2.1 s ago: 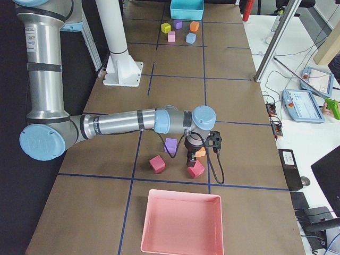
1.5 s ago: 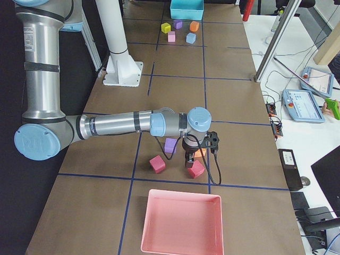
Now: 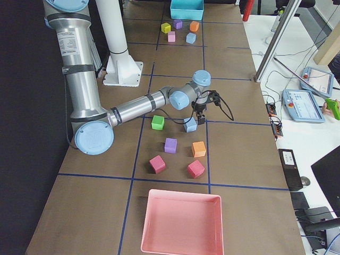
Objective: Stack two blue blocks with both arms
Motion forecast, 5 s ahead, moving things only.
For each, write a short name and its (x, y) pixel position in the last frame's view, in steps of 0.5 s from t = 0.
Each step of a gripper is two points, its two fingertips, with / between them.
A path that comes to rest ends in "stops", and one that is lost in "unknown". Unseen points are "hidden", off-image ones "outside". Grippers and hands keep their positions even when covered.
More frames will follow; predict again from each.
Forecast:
light blue block: (190, 125) (190, 125) (190, 125) (190, 125) (190, 106) (191, 86) (190, 73) (188, 74) stops
robot's left gripper: outside outside outside outside outside outside outside outside outside outside (196, 12)/(192, 14)
robot's right gripper: (195, 112)/(199, 124) (191, 113)/(195, 124) (187, 120)/(191, 131) (188, 123)/(190, 131) (191, 98)/(193, 106) (192, 74)/(191, 81) (190, 72)/(189, 78) (187, 73)/(186, 79) (186, 70)/(184, 78) (188, 60)/(186, 69) (193, 55)/(191, 66)

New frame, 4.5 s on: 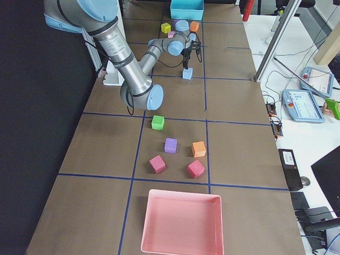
robot's left gripper: outside (196, 12)/(192, 14) (196, 26)/(191, 30) (194, 31)/(188, 34) (192, 34)/(186, 37) (192, 35)/(186, 40) (191, 38)/(187, 41) (197, 42)/(194, 44) (196, 51)/(193, 54) (193, 59)/(191, 62) (190, 62)/(188, 67)
robot's right gripper: (188, 60)/(186, 69) (193, 55)/(191, 66) (197, 63)/(196, 74) (198, 67)/(197, 78) (198, 68)/(197, 79) (197, 68)/(196, 79) (196, 69)/(195, 80) (198, 68)/(196, 80) (201, 73)/(200, 84) (202, 77)/(201, 89) (202, 79)/(201, 91)

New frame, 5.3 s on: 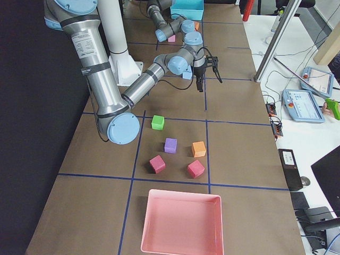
robot's left gripper: (189, 65)/(186, 69) (188, 66)/(185, 71) (187, 67)/(184, 71) (186, 67)/(184, 71) (186, 67)/(184, 71) (187, 64)/(183, 71) (191, 55)/(187, 62) (198, 34)/(194, 41) (200, 11)/(196, 17) outside outside
robot's right gripper: (202, 80)/(201, 91) (202, 80)/(201, 92) (202, 80)/(201, 92) (202, 81)/(201, 92) (202, 81)/(201, 92) (202, 81)/(201, 92) (202, 81)/(201, 92) (203, 82)/(202, 93) (206, 93)/(207, 106) (204, 122)/(207, 138) (198, 139)/(202, 157)

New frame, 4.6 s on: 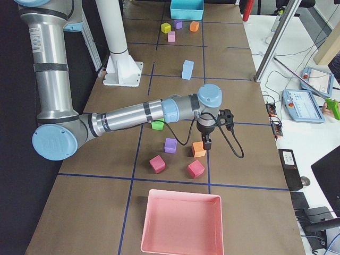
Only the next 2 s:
robot's right gripper: (203, 130)/(205, 147) (197, 139)/(201, 157) (196, 140)/(200, 158) (194, 140)/(197, 157) (193, 139)/(197, 156)

